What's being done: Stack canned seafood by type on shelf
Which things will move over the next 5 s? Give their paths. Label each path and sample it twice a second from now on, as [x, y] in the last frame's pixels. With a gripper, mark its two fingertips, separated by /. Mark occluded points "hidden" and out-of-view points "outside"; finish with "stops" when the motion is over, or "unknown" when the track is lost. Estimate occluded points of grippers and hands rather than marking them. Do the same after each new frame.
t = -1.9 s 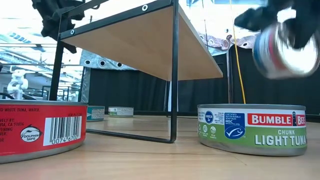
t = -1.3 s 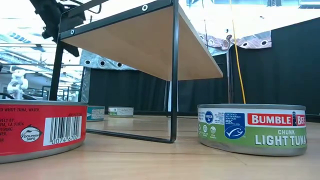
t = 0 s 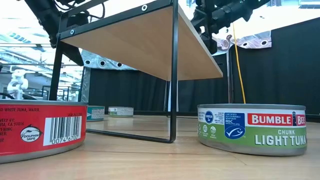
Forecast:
robot's left gripper: [83, 63]/[84, 63] [84, 63]/[84, 63] [84, 63]/[84, 63] [84, 63]/[85, 62] [61, 74]/[62, 74] [55, 89]/[55, 89] [62, 94]/[62, 94] [61, 98]/[61, 98] [57, 102]/[57, 102] [53, 107]/[53, 107] [70, 70]/[71, 71]
robot's right gripper: [182, 31]/[185, 42] [181, 32]/[186, 47] [181, 32]/[187, 49] [179, 31]/[186, 48] outside/[214, 10] outside/[209, 9] outside/[212, 9] outside/[212, 8] outside/[212, 9] outside/[212, 9] outside/[213, 10]

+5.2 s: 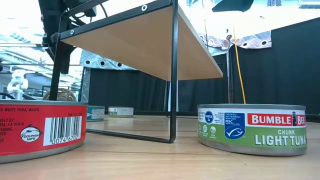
can with gold lid: [60, 103] [66, 103] [67, 103] [66, 103] [66, 103] hidden hidden hidden [190, 23] [188, 26] [187, 28]
robot's left gripper: [65, 71]/[67, 72] [62, 78]/[62, 82] [68, 85]/[67, 91] [70, 96]/[69, 100] [73, 81]/[72, 82] outside outside outside [181, 24]/[184, 10] [179, 27]/[183, 13] [179, 29]/[182, 16]
robot's right gripper: outside/[213, 10] outside/[212, 8] outside/[212, 8] outside/[212, 8] outside/[214, 9] outside/[216, 5] outside outside/[245, 0] stops

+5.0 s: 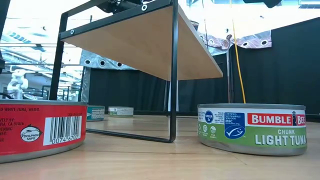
can with gold lid: [187, 28] [187, 31] [190, 33] [191, 33] stops
robot's left gripper: [179, 29]/[182, 16] [180, 30]/[184, 16] [184, 31]/[188, 18] [185, 34]/[189, 18] [184, 35]/[190, 17] [160, 0]/outside outside [116, 1]/outside [114, 8]/[114, 7] [112, 9]/[112, 8] [111, 11]/[111, 11]
robot's right gripper: outside/[245, 0] outside/[245, 0] outside/[245, 0] outside/[245, 0] outside/[245, 0] outside/[245, 14] [248, 2]/[242, 18] [250, 17]/[249, 27] [243, 25]/[244, 28] [249, 61]/[249, 61] [247, 78]/[247, 78]

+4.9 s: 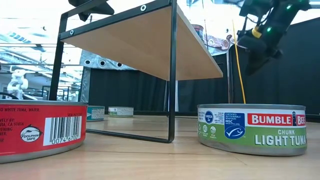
robot's left gripper: [112, 9]/[112, 9] [108, 13]/[108, 13] [101, 24]/[101, 24] [99, 22]/[99, 21] [100, 21]/[99, 21] [99, 22]/[99, 21] [99, 22]/[99, 22] [98, 23]/[98, 23] [99, 23]/[99, 22] [101, 20]/[101, 20] [101, 20]/[101, 19]
robot's right gripper: [246, 74]/[246, 74] [250, 94]/[250, 94] [258, 99]/[258, 99] [262, 106]/[262, 106] [252, 105]/[252, 105] [252, 108]/[252, 108] [261, 111]/[261, 111] [267, 109]/[267, 109] [250, 64]/[250, 64] [257, 79]/[244, 78] [255, 92]/[244, 90]

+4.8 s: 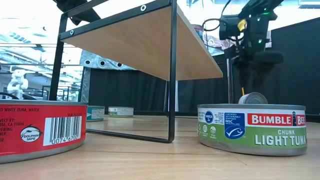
red can with silver pull-tab lid: [254, 106] [254, 106] [254, 106] [265, 97] [274, 78] [253, 19] [206, 6] hidden hidden hidden hidden
robot's left gripper: [101, 20]/[101, 19] [101, 20]/[101, 19] [101, 20]/[101, 19] [101, 20]/[101, 19] [101, 20]/[101, 19] [104, 21]/[103, 20] [107, 15]/[107, 14] [110, 9]/[110, 8] [110, 7]/[110, 7] [110, 4]/[110, 4] [109, 3]/[109, 2]
robot's right gripper: [254, 88]/[243, 86] [255, 100]/[245, 97] [256, 100]/[248, 98] [260, 99]/[256, 98] [275, 73]/[273, 75] [257, 10]/[258, 21] outside [188, 20]/[193, 31] [185, 32]/[191, 42] [183, 38]/[195, 53] [187, 34]/[201, 51]

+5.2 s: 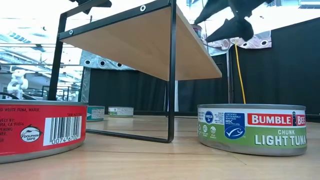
robot's left gripper: [109, 1]/[108, 1] [126, 11]/[126, 11] [140, 25]/[140, 25] [141, 28]/[141, 27] [141, 30]/[141, 30] [139, 23]/[139, 22] [138, 21]/[138, 20] [135, 15]/[135, 14] outside outside outside
robot's right gripper: [194, 24]/[206, 40] [204, 34]/[211, 36] [207, 50]/[208, 51] [197, 56]/[197, 56] [194, 56]/[194, 56] [194, 39]/[194, 39] [183, 35]/[183, 35] [182, 40]/[182, 40] [188, 5]/[188, 5] outside outside

